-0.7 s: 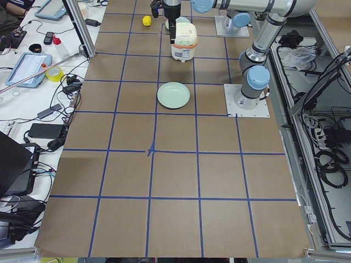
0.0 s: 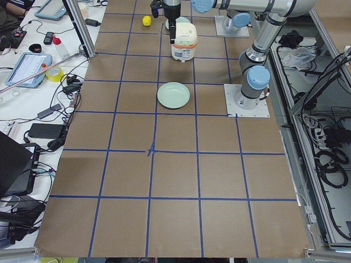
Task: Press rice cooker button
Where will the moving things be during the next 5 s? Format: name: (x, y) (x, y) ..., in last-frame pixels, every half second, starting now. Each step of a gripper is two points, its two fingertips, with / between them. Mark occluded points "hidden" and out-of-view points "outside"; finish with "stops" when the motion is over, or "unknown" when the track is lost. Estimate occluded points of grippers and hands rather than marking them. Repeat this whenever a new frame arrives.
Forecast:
white rice cooker lid: (184, 33) (184, 33) (184, 33) (184, 33) (184, 33) (184, 33) (184, 33) (184, 33) (185, 31) (186, 28) (187, 26)
right gripper: (173, 15)/(173, 13) (173, 15)/(173, 13) (173, 14)/(173, 13) (176, 16)/(176, 15) (179, 18)/(179, 18) (181, 20)/(181, 20) (182, 22)/(182, 22) (182, 24)/(182, 24) (179, 22)/(179, 21) (175, 18)/(175, 17) (172, 15)/(172, 14)

